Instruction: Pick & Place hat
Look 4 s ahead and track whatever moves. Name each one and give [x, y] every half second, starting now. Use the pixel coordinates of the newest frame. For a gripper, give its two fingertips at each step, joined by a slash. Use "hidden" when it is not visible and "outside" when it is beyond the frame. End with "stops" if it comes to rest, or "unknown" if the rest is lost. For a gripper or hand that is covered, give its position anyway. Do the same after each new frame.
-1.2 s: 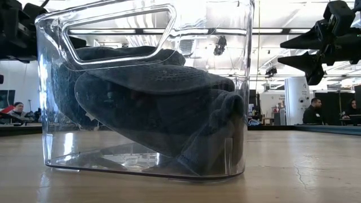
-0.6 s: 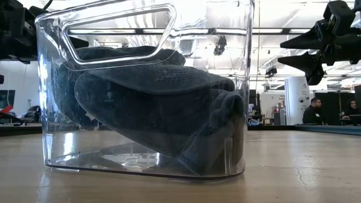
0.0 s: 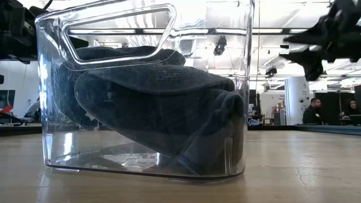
robot's right gripper: [282, 44]/[278, 56] [294, 31]/[283, 40] stops

